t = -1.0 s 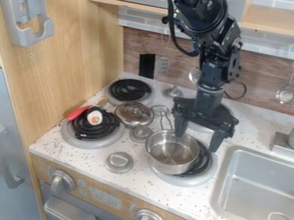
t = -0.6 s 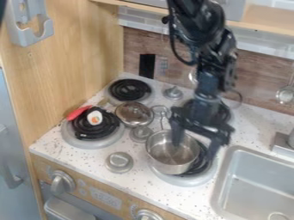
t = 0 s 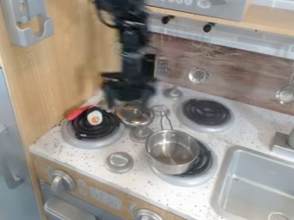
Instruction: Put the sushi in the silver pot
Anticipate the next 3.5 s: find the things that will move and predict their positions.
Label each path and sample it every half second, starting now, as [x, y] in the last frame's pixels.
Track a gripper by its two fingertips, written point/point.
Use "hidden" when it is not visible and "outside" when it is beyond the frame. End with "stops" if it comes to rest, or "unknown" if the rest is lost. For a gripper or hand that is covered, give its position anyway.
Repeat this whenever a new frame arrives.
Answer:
toy sushi roll: [94, 116] [94, 116] [94, 116] [93, 116] [92, 117] [99, 115] [135, 105] [177, 120]
black robot gripper: [110, 109]/[142, 113] [77, 110]/[109, 111] [72, 114]/[103, 114] [74, 119]/[103, 119] [79, 125]/[104, 124] [90, 125]/[110, 125] [125, 112]/[145, 115] [166, 128]/[185, 133]

